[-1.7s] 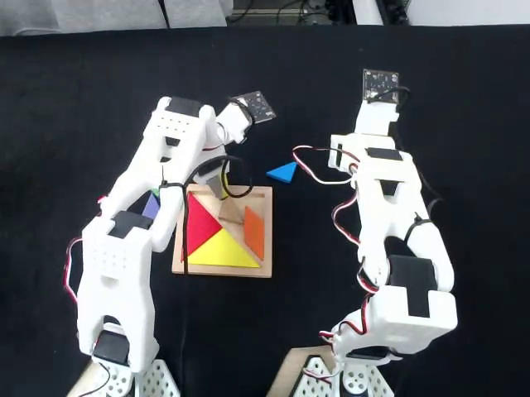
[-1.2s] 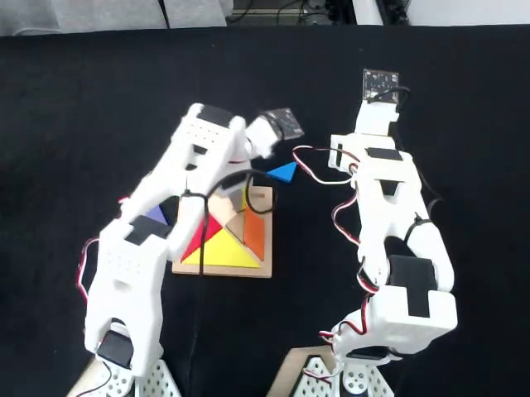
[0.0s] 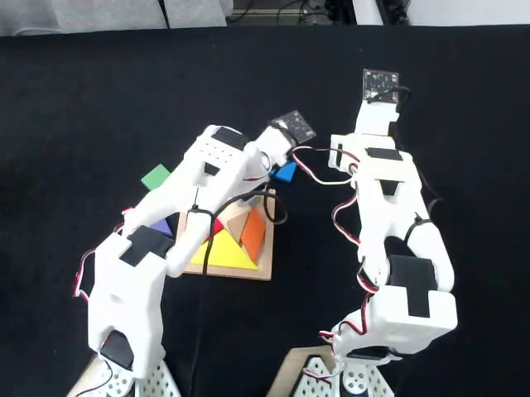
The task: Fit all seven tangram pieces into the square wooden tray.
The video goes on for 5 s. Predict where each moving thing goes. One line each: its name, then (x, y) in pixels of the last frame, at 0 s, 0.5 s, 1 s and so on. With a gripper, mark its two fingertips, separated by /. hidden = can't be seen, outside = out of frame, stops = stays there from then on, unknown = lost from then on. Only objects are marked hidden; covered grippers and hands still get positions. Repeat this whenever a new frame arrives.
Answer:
left gripper: (248, 207)/(253, 205) (251, 212)/(256, 210) (228, 204)/(233, 202) (170, 176)/(175, 177) (140, 169)/(145, 170) (129, 176)/(133, 176) (119, 180)/(124, 179) (113, 180)/(118, 179) (106, 181)/(111, 179) stops
right gripper: (361, 152)/(368, 152) (361, 152)/(368, 152) (360, 152)/(367, 152) (356, 152)/(364, 152) (340, 156)/(349, 154) (316, 161)/(326, 156) (300, 167)/(309, 157) (295, 173)/(302, 157) (291, 179)/(294, 157) (287, 181)/(290, 158) (285, 180)/(287, 160)

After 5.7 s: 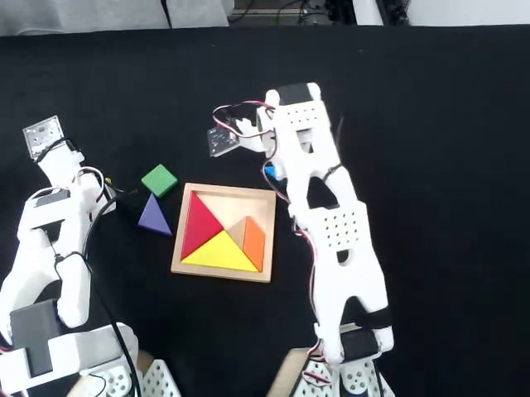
small blue triangle: (280, 171) hidden hidden hidden hidden hidden (213, 200) (210, 198) (210, 198) (210, 198) hidden
left gripper: (104, 181)/(108, 179) (104, 181)/(108, 179) (104, 181)/(108, 179) (104, 181)/(108, 179) (104, 181)/(108, 179) (104, 181)/(108, 179) (104, 181)/(108, 179) (89, 188)/(94, 186) (61, 207)/(65, 205) (39, 228)/(44, 225) (40, 229)/(45, 227)
right gripper: (281, 179)/(282, 163) (246, 175)/(249, 158) (214, 185)/(218, 169) (207, 200)/(211, 183) (206, 208)/(210, 191) (208, 209)/(213, 192) (217, 209)/(221, 192) (208, 191)/(215, 175) (185, 182)/(199, 165) (160, 196)/(179, 176) (156, 204)/(175, 184)

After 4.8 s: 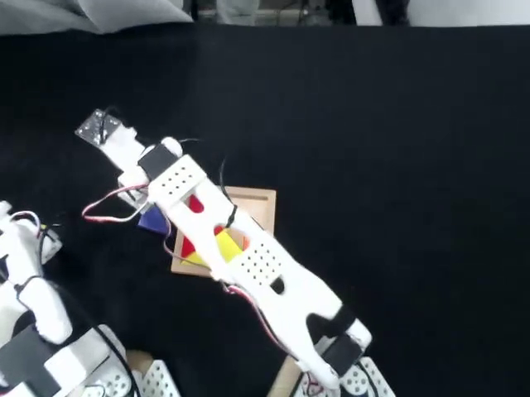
left gripper: (40, 229)/(45, 227) (40, 229)/(45, 227) (40, 229)/(45, 227) (40, 229)/(45, 227) (40, 229)/(45, 227) (41, 229)/(46, 227) (41, 229)/(46, 227) (41, 229)/(46, 227) (41, 229)/(46, 227) (30, 242)/(35, 239) (19, 254)/(24, 251)
right gripper: (154, 204)/(175, 182) (158, 204)/(175, 186) (169, 165)/(187, 148) (198, 162)/(218, 146) (209, 189)/(228, 174) (219, 217)/(238, 202) (220, 220)/(238, 204) (213, 227)/(233, 210) (246, 203)/(258, 194) (218, 211)/(231, 200) (190, 220)/(204, 206)

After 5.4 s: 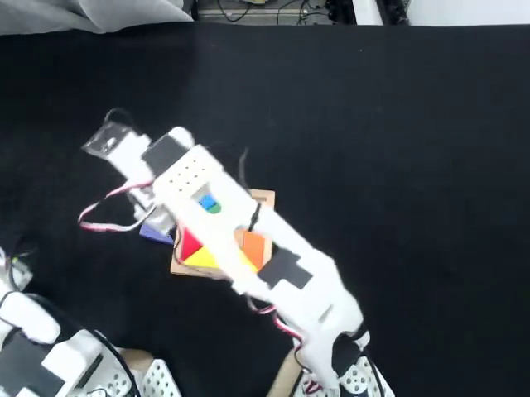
small blue triangle: (210, 198) (210, 198) (210, 198) (210, 198) (210, 198) (210, 198) (210, 198) (210, 198) (220, 196) stops
green square: (227, 212) (227, 212) (227, 212) (227, 212) (227, 212) (227, 212) (227, 212) (227, 212) (235, 212) stops
purple triangle: (156, 226) (156, 226) (156, 226) (156, 226) (157, 226) (157, 226) hidden (167, 229) (168, 227) stops
left gripper: (10, 264)/(15, 261) (5, 281)/(9, 278) (2, 291)/(6, 289) stops
right gripper: (168, 227)/(182, 211) (153, 236)/(170, 212) (145, 242)/(163, 214) (146, 242)/(163, 214) (146, 239)/(163, 214) (146, 236)/(162, 214) (157, 232)/(170, 213) (159, 232)/(173, 215) (162, 224)/(179, 211) (157, 232)/(178, 213) (159, 236)/(179, 215)

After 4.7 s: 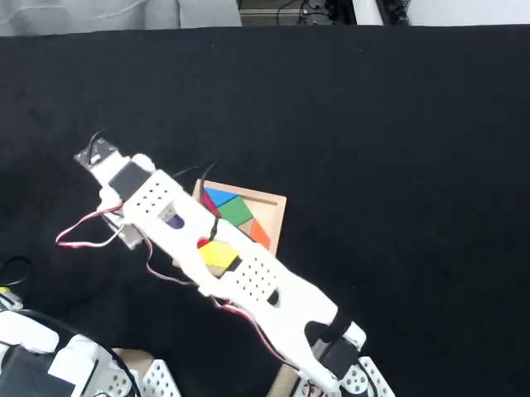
purple triangle: (170, 227) (173, 229) (174, 228) (202, 212) (236, 193) (270, 222) (272, 228) (272, 225) (274, 226) (274, 224) (268, 218)
right gripper: (155, 236)/(177, 213) (161, 236)/(180, 215) (166, 232)/(183, 215) (194, 215)/(212, 200) (229, 194)/(247, 182) (263, 225)/(280, 212) (264, 231)/(281, 218) (263, 227)/(281, 214) (266, 225)/(282, 213) (282, 234)/(289, 228) (279, 236)/(285, 230)

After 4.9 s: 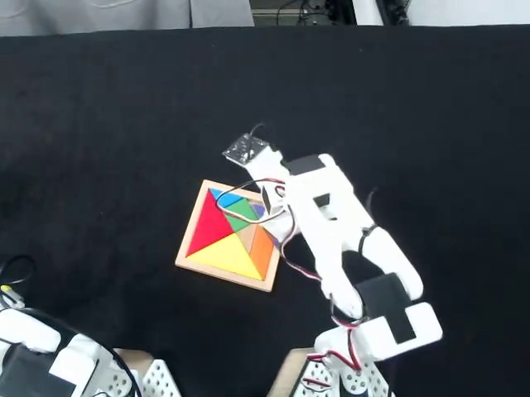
large red triangle: (210, 226) (210, 226) (210, 226) (208, 231) (206, 236) (205, 240) stops
small blue triangle: (224, 198) (224, 198) (224, 198) (217, 202) (210, 205) (205, 208) stops
green square: (240, 214) (240, 214) (240, 214) (235, 215) (230, 215) stops
purple triangle: (268, 219) (268, 215) (268, 215) (262, 212) (256, 209) (252, 206) stops
left gripper: (2, 290)/(7, 287) (2, 290)/(7, 287) (55, 232)/(61, 230) (83, 209)/(88, 208) (110, 186)/(116, 186) (128, 158)/(133, 157) (89, 150)/(95, 149) (29, 208)/(36, 208) (51, 195)/(57, 195) (79, 174)/(84, 174) (104, 210)/(110, 210)
right gripper: (279, 239)/(286, 233) (277, 225)/(283, 219) (287, 231)/(294, 227) (298, 206)/(305, 203) (309, 182)/(316, 179) (320, 155)/(327, 153) (337, 155)/(345, 152) (369, 207)/(377, 204) (351, 217)/(359, 214) (324, 185)/(330, 184) (331, 198)/(338, 196)

